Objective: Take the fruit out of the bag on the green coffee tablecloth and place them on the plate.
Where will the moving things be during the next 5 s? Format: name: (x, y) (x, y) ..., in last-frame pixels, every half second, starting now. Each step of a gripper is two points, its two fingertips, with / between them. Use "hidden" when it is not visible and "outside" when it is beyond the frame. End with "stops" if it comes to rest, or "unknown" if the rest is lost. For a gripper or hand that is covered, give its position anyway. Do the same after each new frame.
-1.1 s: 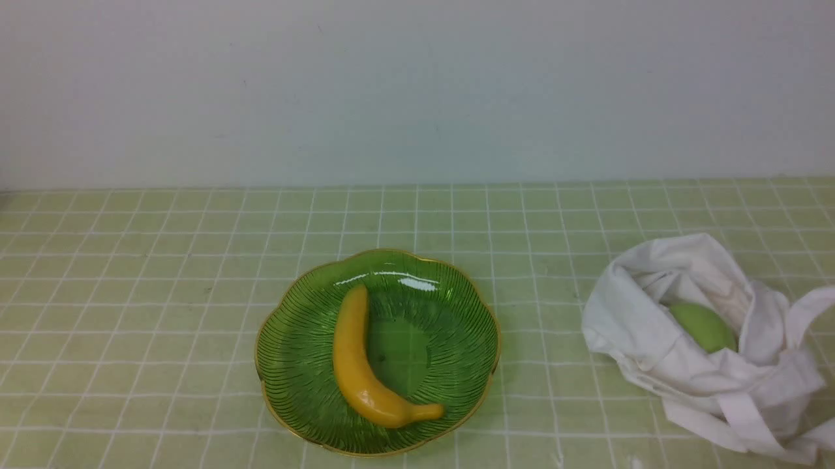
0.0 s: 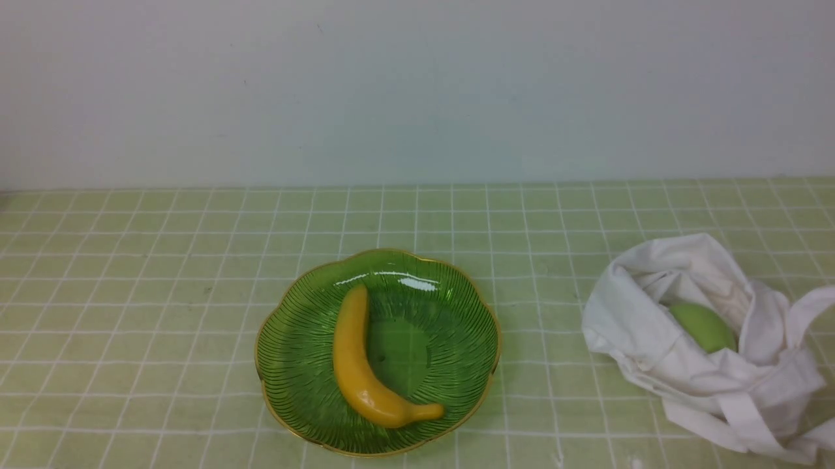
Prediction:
green apple: (701, 335) (701, 335) (701, 335) (701, 335) (701, 335) (701, 335) (701, 337) (705, 327) (716, 285) (568, 232) (447, 309)
robot's right gripper: outside outside outside outside (718, 277)/(718, 276) (692, 270)/(734, 267) (669, 320)/(733, 317) (667, 339)/(724, 334) (695, 268)/(758, 261) (572, 203)/(624, 199) (417, 312)/(464, 298)

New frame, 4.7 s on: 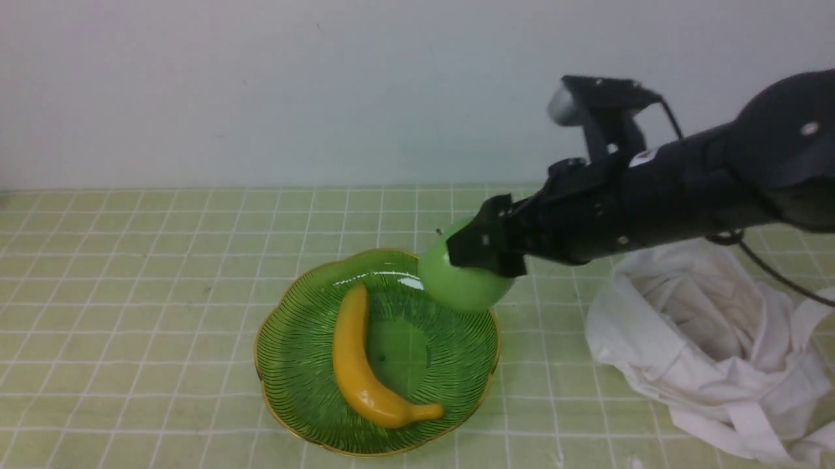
green apple: (466, 268) (431, 345) (425, 358) (421, 367) stops
robot's right gripper: (457, 250)/(506, 238) (414, 325)/(464, 312) (413, 302)/(465, 290) (719, 46)/(719, 46) outside outside outside outside outside outside outside

